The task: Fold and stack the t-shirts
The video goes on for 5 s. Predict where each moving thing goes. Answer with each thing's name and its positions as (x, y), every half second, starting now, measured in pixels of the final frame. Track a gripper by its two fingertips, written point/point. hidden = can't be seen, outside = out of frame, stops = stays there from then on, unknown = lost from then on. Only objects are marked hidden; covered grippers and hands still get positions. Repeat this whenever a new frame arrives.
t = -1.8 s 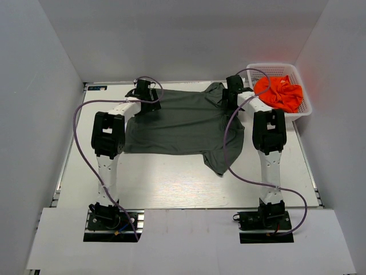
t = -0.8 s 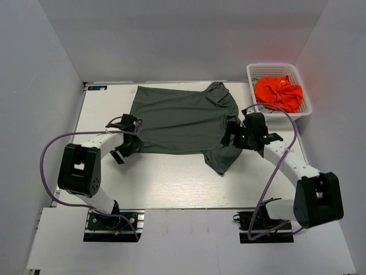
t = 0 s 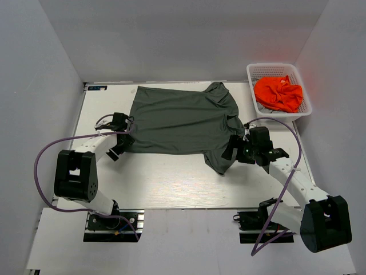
dark green t-shirt: (186, 124) (186, 124) (186, 124) (186, 124) (186, 124) (186, 124) (186, 124) (186, 131) (185, 132) (185, 128) (185, 124)
robot's left gripper: (117, 157)/(128, 146) (125, 152)/(126, 151) (126, 151)/(126, 151) (127, 151)/(127, 151) (122, 153)/(133, 143) (123, 152)/(131, 143) (128, 148)/(128, 148) (126, 161)/(126, 161) (128, 155)/(128, 155) (130, 139)/(130, 139) (130, 130)/(130, 130)
robot's right gripper: (222, 155)/(238, 158) (221, 162)/(236, 166) (216, 171)/(230, 175) (219, 170)/(223, 171) (224, 166)/(224, 166) (226, 168)/(226, 168) (228, 167)/(228, 167) (234, 170)/(234, 170) (230, 169)/(230, 169) (229, 141)/(229, 141) (229, 125)/(229, 125)

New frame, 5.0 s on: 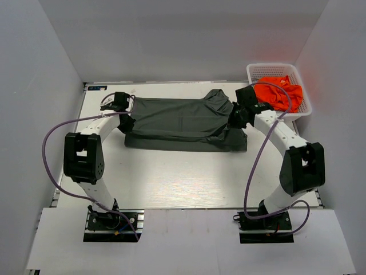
robot's left gripper: (130, 130)/(130, 130) (121, 129)/(131, 119) (119, 133)/(132, 121) (120, 137)/(133, 126) (120, 138)/(133, 127) (123, 135)/(136, 124) (134, 137)/(147, 126) (131, 137)/(144, 127) (129, 137)/(143, 127) (129, 138)/(143, 128) (127, 157)/(141, 146)
robot's right gripper: (229, 125)/(229, 125) (222, 110)/(231, 112) (215, 124)/(229, 126) (204, 128)/(217, 130) (199, 106)/(212, 108) (212, 115)/(228, 116) (212, 130)/(228, 131) (228, 122)/(244, 125) (220, 117)/(235, 118) (211, 126)/(226, 128) (218, 149)/(233, 153)

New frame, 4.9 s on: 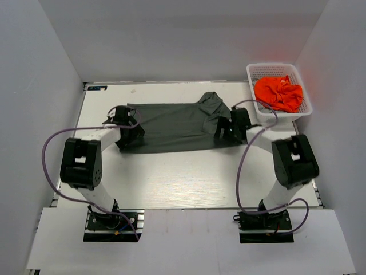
dark green t-shirt: (181, 126) (182, 135) (184, 145) (184, 149) (184, 149) (184, 148) (184, 149) (185, 151) (185, 155) stops
robot's left gripper: (128, 147)/(141, 136) (124, 167)/(138, 155) (120, 129)/(134, 117) (123, 130)/(135, 120) (130, 121)/(132, 120) (132, 120)/(132, 120) (131, 121)/(131, 121) (126, 125)/(126, 125) (126, 131)/(126, 131) (118, 154)/(127, 147) (116, 146)/(129, 133)
robot's right gripper: (215, 137)/(231, 141) (223, 159)/(238, 163) (215, 129)/(232, 132) (215, 125)/(231, 128) (217, 121)/(233, 125) (212, 113)/(224, 115) (219, 113)/(219, 113) (223, 121)/(223, 121) (227, 134)/(227, 134) (220, 158)/(234, 160) (213, 144)/(228, 145)

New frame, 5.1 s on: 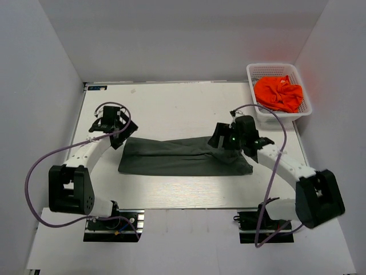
dark green t-shirt: (185, 157) (185, 157) (181, 155) (178, 154) (178, 154) (187, 146) (198, 135) (198, 135) (198, 135) (198, 135) (197, 142)
robot's left gripper: (123, 142)/(136, 130) (138, 154)/(151, 143) (146, 175)/(162, 167) (150, 177)/(167, 171) (140, 170)/(158, 164) (140, 175)/(158, 170) (151, 173)/(169, 171) (154, 167)/(171, 165) (157, 167)/(167, 165) (165, 165)/(167, 165) (171, 187)/(171, 187)
robot's right gripper: (209, 142)/(223, 143) (208, 148)/(223, 152) (189, 119)/(203, 119) (187, 116)/(200, 114) (186, 140)/(201, 139) (192, 129)/(206, 129) (203, 125)/(215, 125) (201, 164)/(212, 165) (189, 183)/(200, 185) (189, 181)/(194, 183) (202, 194)/(202, 194)

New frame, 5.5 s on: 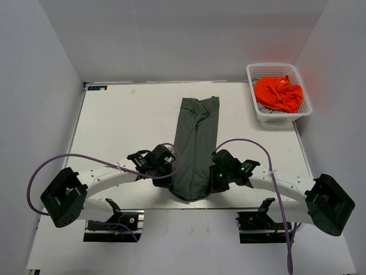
dark green t-shirt: (195, 148) (195, 142) (196, 136) (196, 132) (196, 130) (196, 129) stops
robot's left gripper: (173, 188)/(173, 188) (175, 170)/(175, 170) (183, 139)/(183, 139) (179, 126)/(179, 126) (181, 119)/(181, 119) (173, 112)/(190, 111) (153, 127)/(171, 124) (143, 144)/(161, 140) (142, 146)/(160, 142) (155, 144)/(172, 141) (164, 149)/(176, 147)
robot's right gripper: (206, 192)/(206, 192) (203, 177)/(203, 177) (208, 153)/(208, 153) (210, 138)/(210, 138) (213, 130)/(213, 130) (206, 122)/(216, 125) (193, 126)/(207, 128) (188, 134)/(202, 136) (192, 113)/(207, 115) (202, 138)/(217, 141) (200, 153)/(211, 156)

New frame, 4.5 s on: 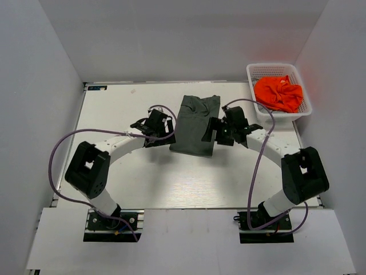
dark green t-shirt: (196, 126) (196, 126) (197, 126) (196, 141) (196, 146) (196, 148) (195, 142) (195, 140) (194, 138) stops
robot's left gripper: (156, 144)/(173, 141) (164, 149)/(176, 147) (174, 147)/(174, 147) (172, 155)/(172, 155) (171, 160)/(171, 160) (175, 136)/(175, 136) (178, 120)/(178, 120) (177, 118)/(177, 118) (166, 120)/(180, 115) (174, 119)/(190, 114) (183, 122)/(197, 119)
robot's right gripper: (202, 139)/(217, 142) (200, 152)/(211, 156) (207, 154)/(207, 154) (214, 164)/(214, 164) (218, 168)/(218, 168) (218, 153)/(218, 153) (221, 136)/(221, 136) (220, 129)/(220, 129) (211, 121)/(222, 126) (210, 120)/(221, 124) (203, 123)/(212, 128)

